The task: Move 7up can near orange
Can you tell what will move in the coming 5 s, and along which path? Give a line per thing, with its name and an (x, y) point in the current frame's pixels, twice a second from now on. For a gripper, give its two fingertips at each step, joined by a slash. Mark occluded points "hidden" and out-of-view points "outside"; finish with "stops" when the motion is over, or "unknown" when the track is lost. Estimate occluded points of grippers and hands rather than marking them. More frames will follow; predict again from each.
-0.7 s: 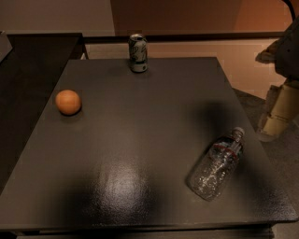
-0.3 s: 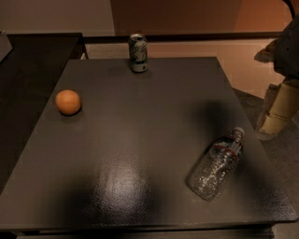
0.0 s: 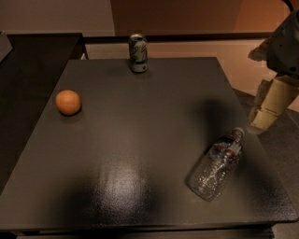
robot gripper with beige fingers: (253, 130)/(250, 56) (231, 116)/(235, 50) (208, 99)/(219, 43) (185, 81)/(203, 36) (164, 71)/(189, 35) (153, 70)/(178, 39) (143, 67)/(167, 40) (135, 64)/(158, 40) (130, 61)/(152, 40) (128, 58)/(148, 40) (131, 55)/(145, 44)

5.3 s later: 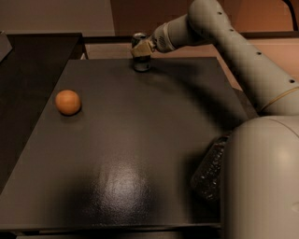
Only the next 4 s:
green and silver 7up can: (141, 52) (136, 53) (126, 57) (113, 63) (101, 71) (96, 79) (92, 84) (92, 87) (91, 88)
robot gripper with beige fingers: (133, 53)/(143, 46) (129, 54)/(138, 46) (118, 59)/(127, 49) (105, 66)/(114, 55) (94, 75)/(102, 63) (89, 84)/(97, 70) (85, 89)/(93, 75) (85, 92)/(92, 79) (84, 93)/(91, 79)

